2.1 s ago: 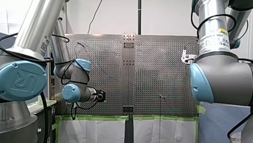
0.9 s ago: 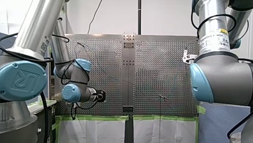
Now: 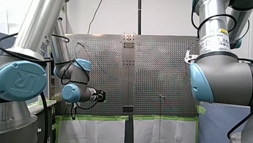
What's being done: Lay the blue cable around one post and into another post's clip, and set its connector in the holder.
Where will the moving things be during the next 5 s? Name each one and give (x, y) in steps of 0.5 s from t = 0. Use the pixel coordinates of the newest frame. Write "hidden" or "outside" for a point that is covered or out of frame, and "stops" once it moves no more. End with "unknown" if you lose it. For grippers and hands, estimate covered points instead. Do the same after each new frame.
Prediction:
robot's left gripper: (105, 97) (105, 97) (107, 97) (108, 97) (108, 94) (110, 86) (104, 87) (98, 87) (97, 88) (94, 90) (96, 90)
robot's right gripper: (195, 61) (200, 64) (198, 57) (189, 53) (182, 67) (176, 77) (167, 76) (159, 81) (149, 85) (150, 86) (152, 86)

